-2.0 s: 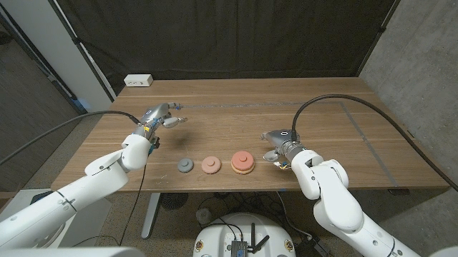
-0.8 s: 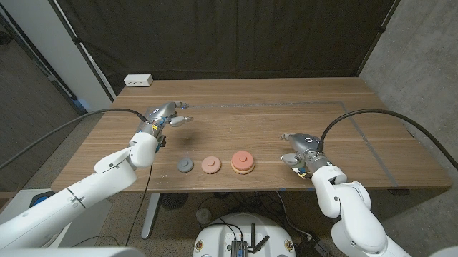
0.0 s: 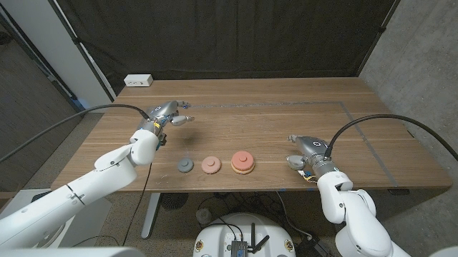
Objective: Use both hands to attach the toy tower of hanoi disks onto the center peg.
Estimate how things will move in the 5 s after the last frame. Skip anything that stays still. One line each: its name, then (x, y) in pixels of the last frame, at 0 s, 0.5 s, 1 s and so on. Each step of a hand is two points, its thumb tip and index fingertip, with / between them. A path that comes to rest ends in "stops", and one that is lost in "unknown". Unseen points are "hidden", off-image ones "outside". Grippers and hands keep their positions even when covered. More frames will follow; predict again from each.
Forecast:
left hand: (195, 119)/(190, 106) (194, 121)/(192, 108) (194, 125)/(194, 112) (193, 129)/(196, 116) (194, 134)/(198, 120) (196, 137)/(200, 122) (197, 141)/(201, 127) (197, 147)/(203, 133) (198, 154)/(206, 138) (198, 161)/(209, 143) (197, 166)/(212, 145)

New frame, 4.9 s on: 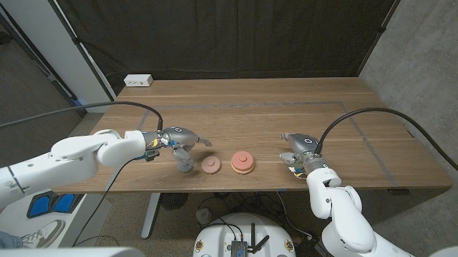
left hand: (197, 166)/(212, 145) (197, 170)/(215, 147) (199, 171)/(216, 150) (201, 171)/(217, 152) (203, 172)/(219, 156) stops

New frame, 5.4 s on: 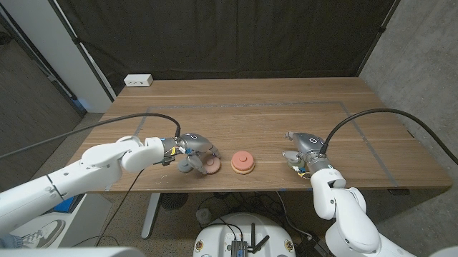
light pink disk: (211, 164) (211, 160) (211, 155) (215, 152) (220, 150) (228, 148) (235, 149) (239, 151) (241, 152) stops
left hand: (206, 173)/(220, 158) (206, 169)/(219, 153) (205, 165)/(220, 149) (209, 161)/(224, 146) (215, 159)/(229, 143) (222, 157)/(238, 142) (229, 158)/(245, 143) (233, 159)/(250, 145) (235, 160)/(252, 146) stops

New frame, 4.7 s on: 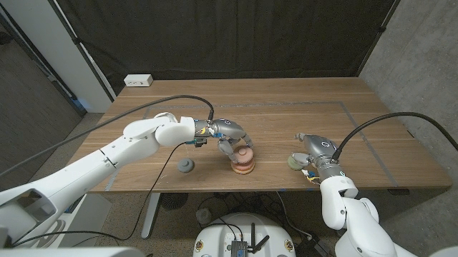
left hand: (236, 162)/(253, 148) (235, 164)/(251, 149) (236, 166)/(252, 150) (237, 167)/(253, 151) (236, 167)/(252, 151) (235, 166)/(252, 151) (234, 166)/(252, 149) (233, 166)/(252, 148) (232, 166)/(251, 148) (230, 163)/(248, 145) (226, 159)/(240, 141)

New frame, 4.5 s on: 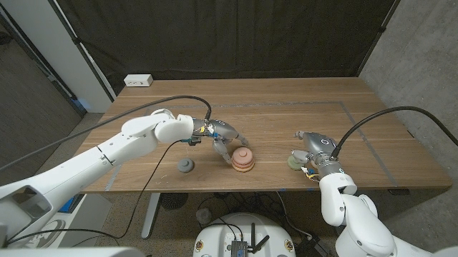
left hand: (230, 163)/(248, 145) (226, 159)/(240, 141) (221, 154)/(232, 136) (216, 150)/(223, 133) (207, 148)/(212, 131) (202, 147)/(205, 131) (199, 148)/(201, 131) (198, 148)/(199, 131) (196, 147)/(197, 130) stops
right hand: (291, 152)/(294, 134) (291, 152)/(293, 134) (290, 151)/(293, 134) (290, 151)/(292, 134) (290, 152)/(292, 135) (291, 153)/(293, 137) (290, 156)/(293, 139) (289, 157)/(293, 139) (289, 158)/(293, 140) (290, 161)/(294, 143) (291, 164)/(295, 146)

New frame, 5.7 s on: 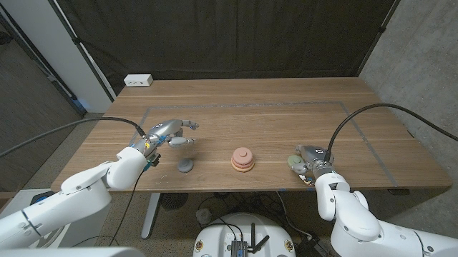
green disk: (296, 162) (296, 162) (295, 162) (295, 162) (295, 161) (295, 161) (295, 160) (296, 159) (294, 155) (292, 152) (291, 151)
right hand: (291, 166)/(296, 149) (291, 168)/(297, 151) (291, 168)/(297, 152) (291, 168)/(297, 152) (291, 168)/(296, 152) (291, 168)/(297, 152) (291, 168)/(297, 151) (291, 166)/(298, 149) (290, 162)/(296, 145) (288, 159)/(295, 142) (286, 158)/(293, 141)

